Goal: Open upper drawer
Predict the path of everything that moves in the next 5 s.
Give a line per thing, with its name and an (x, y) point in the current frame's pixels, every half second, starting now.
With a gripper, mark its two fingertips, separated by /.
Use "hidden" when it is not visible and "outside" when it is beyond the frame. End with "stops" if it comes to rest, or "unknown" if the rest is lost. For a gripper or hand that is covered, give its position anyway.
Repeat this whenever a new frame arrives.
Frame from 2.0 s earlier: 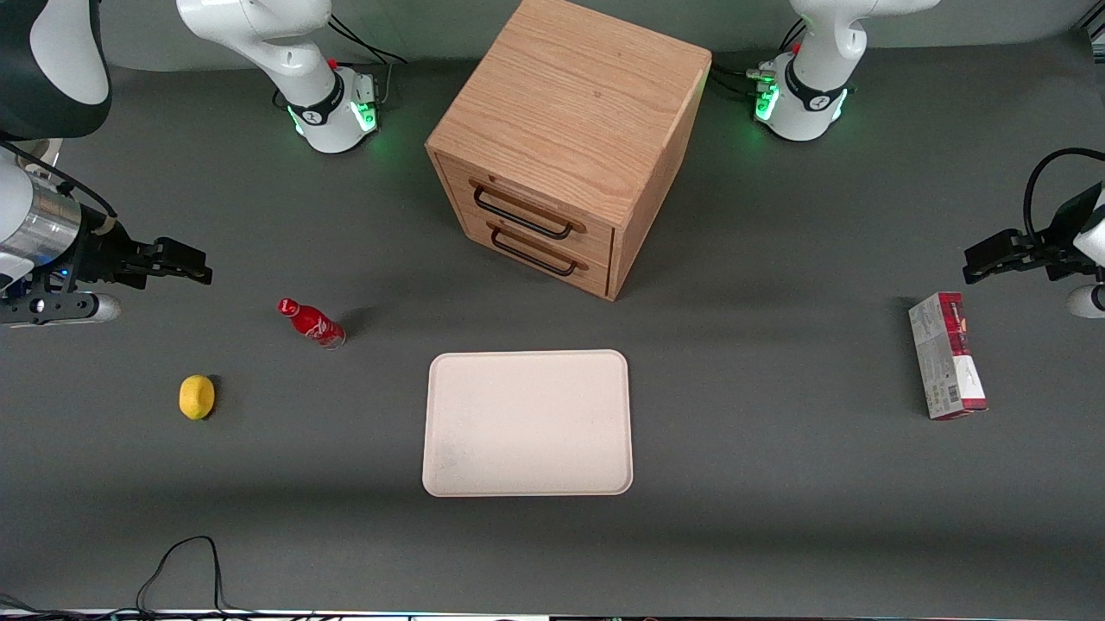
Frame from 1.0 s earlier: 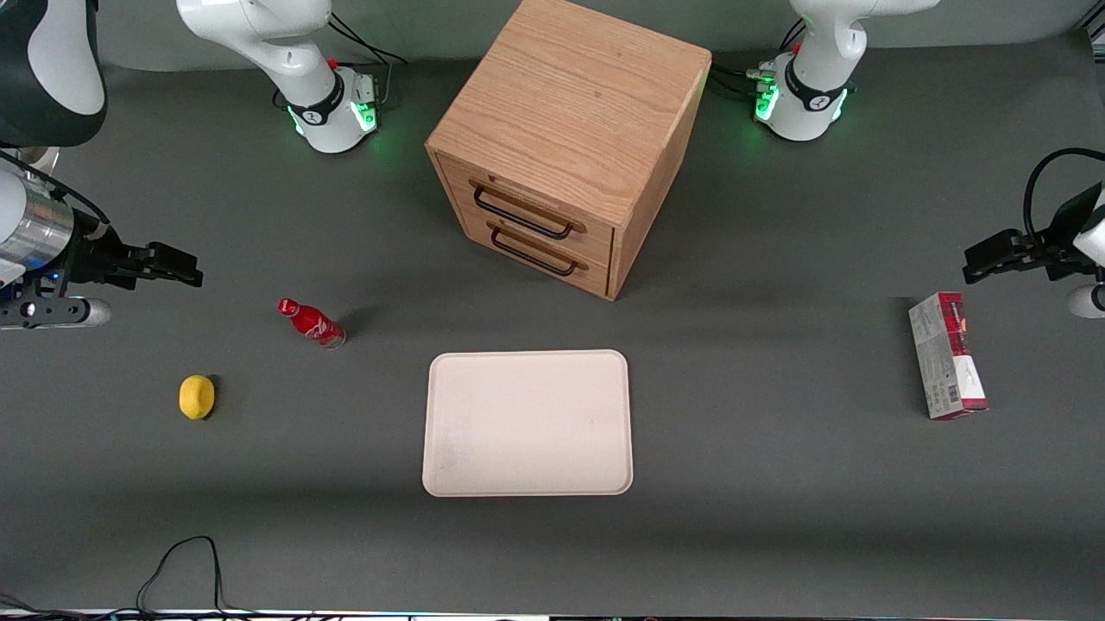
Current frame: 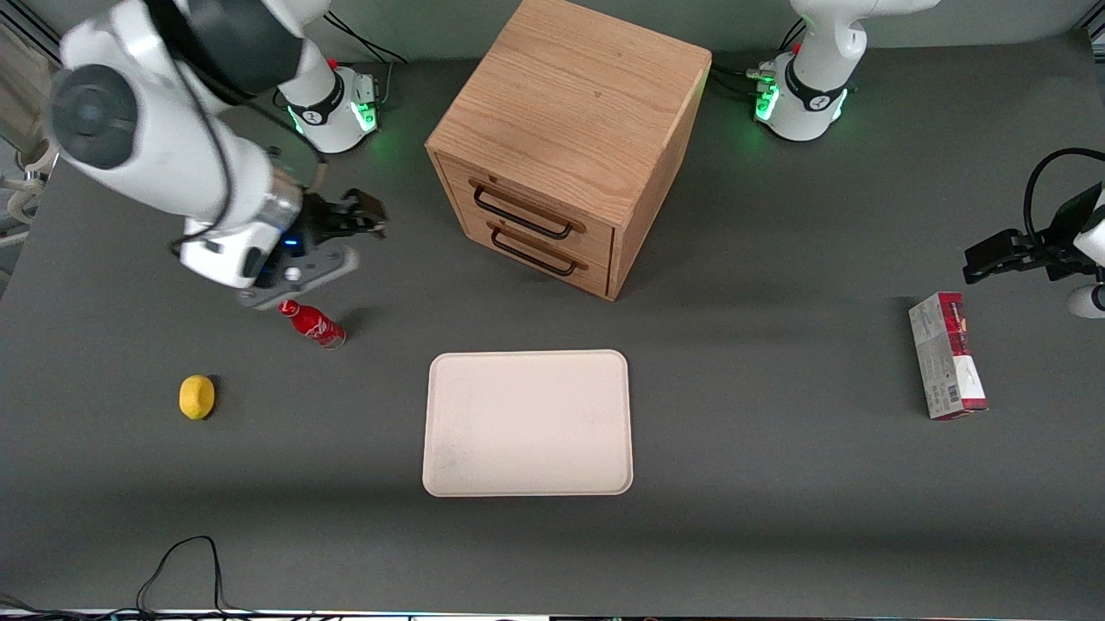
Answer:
gripper: (322, 261)/(379, 234) (449, 283)/(497, 247) (497, 281)/(532, 235) (498, 280)/(525, 230) (493, 273)/(518, 224) (499, 266)/(523, 217) (501, 261)/(524, 213) (501, 263)/(523, 215) (504, 270)/(525, 222) (501, 275)/(522, 226) (485, 290)/(508, 242)

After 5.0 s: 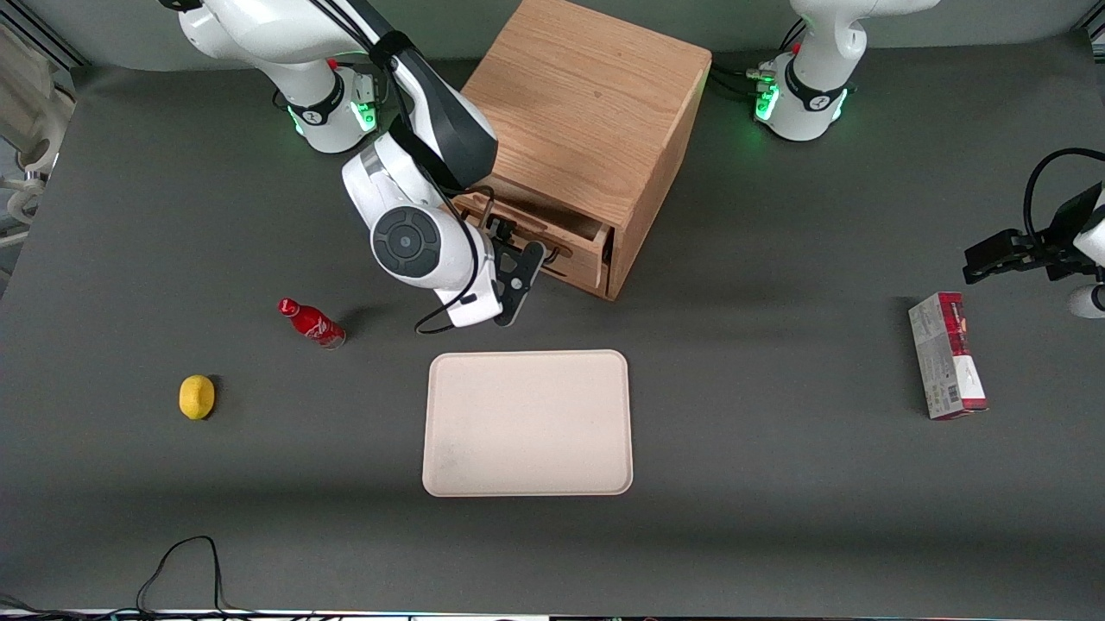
wooden upper drawer with black handle: (552, 157) (550, 163) (545, 173) (541, 180) (536, 189) (531, 198) (525, 210) (518, 222) (511, 234) (507, 241) (504, 248)
gripper: (485, 290)/(508, 242) (480, 295)/(503, 247) (475, 301)/(499, 254) (469, 308)/(494, 260) (464, 318)/(491, 271) (462, 329)/(489, 282) (456, 346)/(485, 299) (449, 361)/(479, 314) (439, 371)/(470, 325) (433, 379)/(463, 333) (429, 384)/(461, 338)

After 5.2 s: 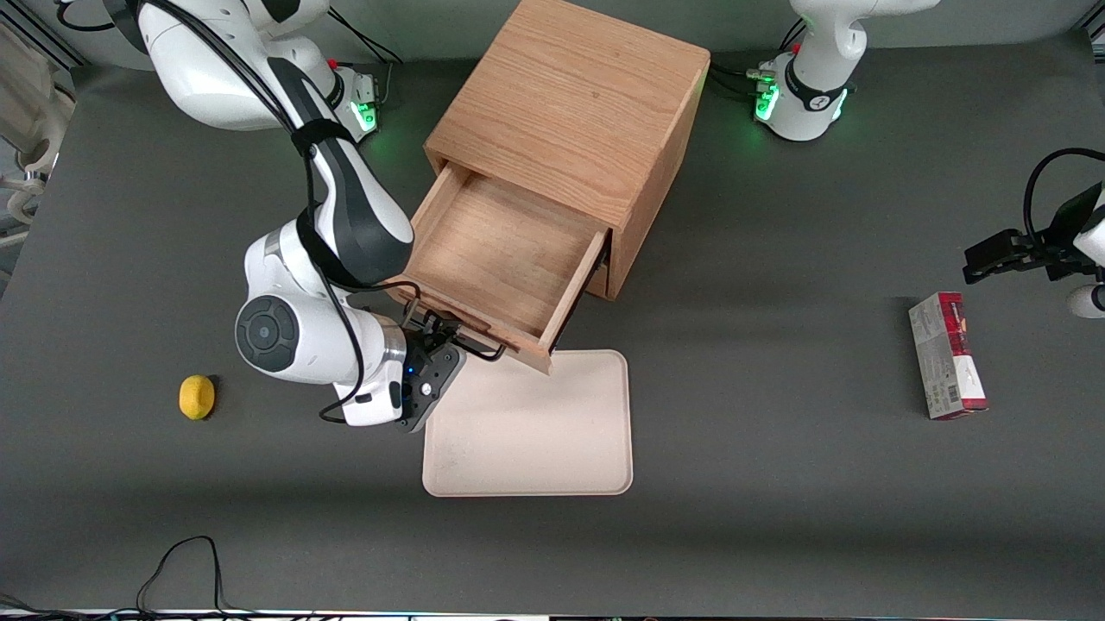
wooden upper drawer with black handle: (502, 250) (497, 259) (495, 264) (492, 269) (489, 276) stops
gripper: (428, 386)/(459, 340) (421, 397)/(454, 351) (416, 402)/(449, 356) (410, 406)/(444, 361) (402, 412)/(437, 366) (394, 419)/(430, 372) (377, 420)/(416, 371) (307, 371)/(357, 332) (230, 301)/(286, 284) (167, 287)/(225, 277) (141, 282)/(201, 271)

